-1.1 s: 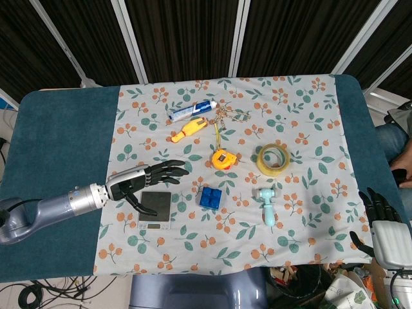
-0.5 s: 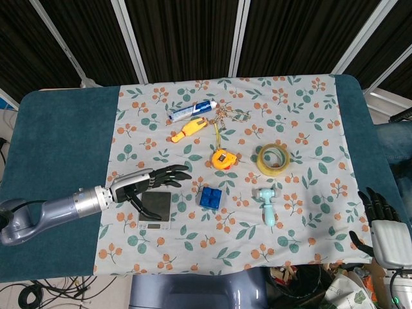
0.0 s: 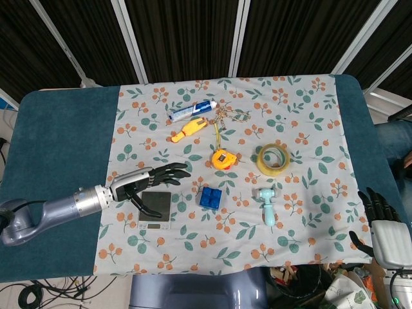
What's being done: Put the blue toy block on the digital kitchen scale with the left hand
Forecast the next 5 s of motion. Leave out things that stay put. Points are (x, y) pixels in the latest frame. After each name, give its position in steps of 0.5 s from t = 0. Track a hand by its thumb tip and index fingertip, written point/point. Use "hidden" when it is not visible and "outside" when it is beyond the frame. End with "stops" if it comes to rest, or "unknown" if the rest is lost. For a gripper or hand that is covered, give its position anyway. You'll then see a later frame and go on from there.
left robot hand: (161, 216)/(191, 175) (150, 220)/(177, 180) (108, 222)/(125, 188) (111, 247)/(124, 217) (122, 255)/(136, 227) (126, 254)/(141, 226) (127, 254)/(142, 225) (127, 253)/(142, 226) (127, 253)/(142, 227) (125, 247)/(139, 220) (140, 222)/(151, 181)

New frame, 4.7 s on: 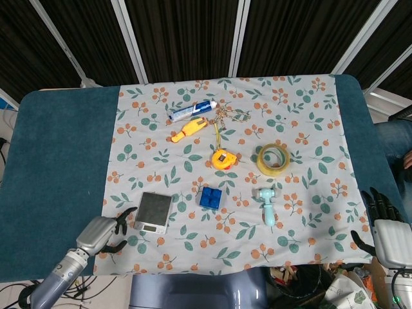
blue toy block: (210, 198) (210, 198) (210, 198) (210, 198) (210, 198) (210, 198) (206, 193) (185, 192) (158, 204) (153, 208) (153, 206)
left robot hand: (126, 241)/(137, 208) (150, 209)/(160, 164) (176, 209)/(192, 167) (193, 210)/(213, 173) (197, 213)/(216, 182) (199, 210)/(215, 186) (197, 202)/(209, 182) (176, 202)/(189, 181) (148, 214)/(161, 192) (141, 217)/(157, 188) (128, 211)/(144, 168)

